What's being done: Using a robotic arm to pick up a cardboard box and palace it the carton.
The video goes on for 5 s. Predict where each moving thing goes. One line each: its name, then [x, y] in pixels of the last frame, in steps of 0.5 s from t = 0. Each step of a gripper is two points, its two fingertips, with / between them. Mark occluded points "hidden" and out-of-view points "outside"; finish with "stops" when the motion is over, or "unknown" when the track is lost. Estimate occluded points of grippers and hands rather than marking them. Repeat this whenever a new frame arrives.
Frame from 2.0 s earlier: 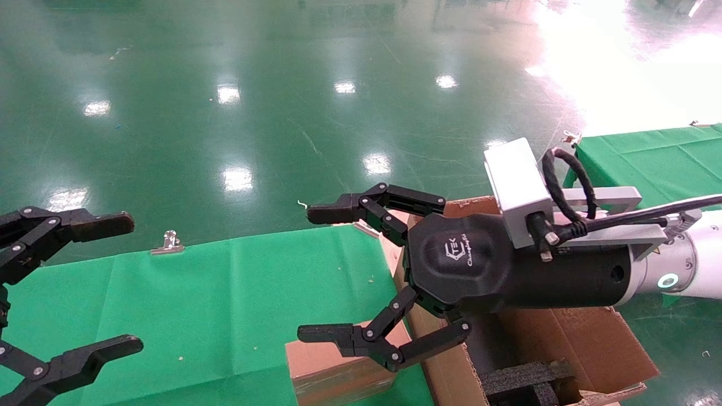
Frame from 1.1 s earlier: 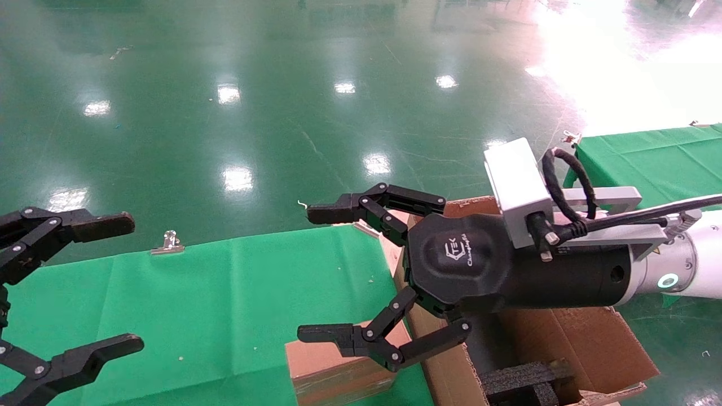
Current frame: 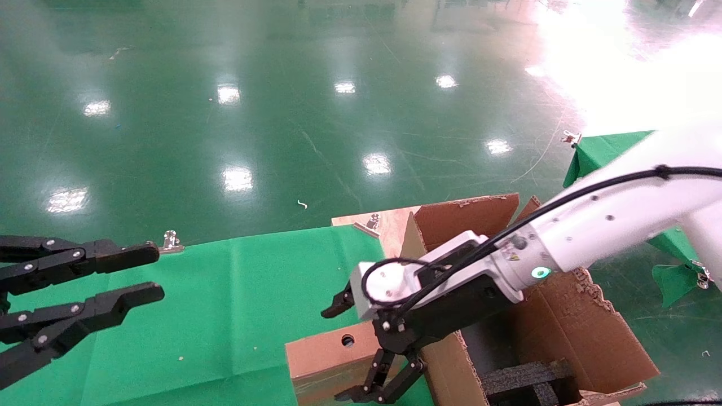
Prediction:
small cardboard box: [347, 363] [347, 363] [347, 363] [347, 363] [348, 367] [344, 349] [343, 232] [410, 216] [494, 231] [551, 248] [561, 259]
robot's left gripper: [77, 310]/[73, 270] [79, 294]/[78, 284] [79, 291]/[78, 286] [78, 302]/[76, 276] [71, 327]/[64, 259] [56, 350]/[49, 247] [52, 355]/[44, 244] stops
robot's right gripper: [342, 394]/[329, 330] [364, 381]/[344, 328] [370, 383]/[345, 333] [366, 384]/[343, 337] [361, 378]/[345, 346] [352, 343]/[344, 325] [352, 231]/[345, 212] [424, 188]/[419, 170] [513, 215]/[512, 197] [553, 236]/[558, 223] [562, 242]/[571, 234]

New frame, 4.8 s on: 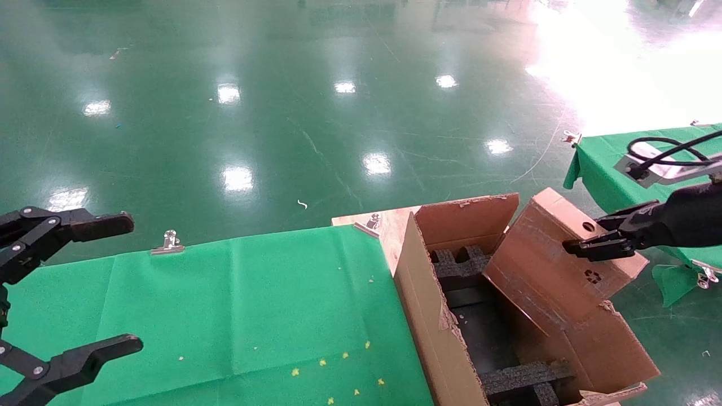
small cardboard box: [563, 261] [558, 257] [563, 265] [567, 273] [572, 281] [575, 288] [566, 295] [558, 303] [553, 308] [549, 313] [546, 317]
robot's right gripper: [561, 241]/[569, 231] [562, 242]/[572, 234] [567, 251]/[578, 245] [571, 255]/[583, 250] [574, 268]/[586, 264] [579, 275]/[590, 271] [570, 286]/[581, 282] [562, 297]/[572, 292] [555, 308]/[565, 303] [551, 318]/[561, 313] [546, 326]/[555, 320]

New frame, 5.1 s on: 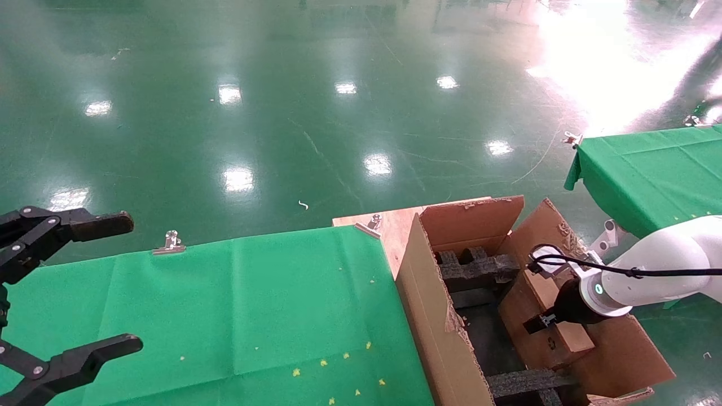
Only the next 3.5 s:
small cardboard box: [545, 318] [543, 320] [531, 321] [516, 322] stops
robot's right gripper: [545, 326]/[554, 320] [544, 326]/[554, 320] [540, 320]/[558, 309] [515, 280]/[544, 265] [455, 229]/[489, 217] [433, 233]/[466, 220] [381, 254]/[409, 230] [331, 277]/[354, 239]

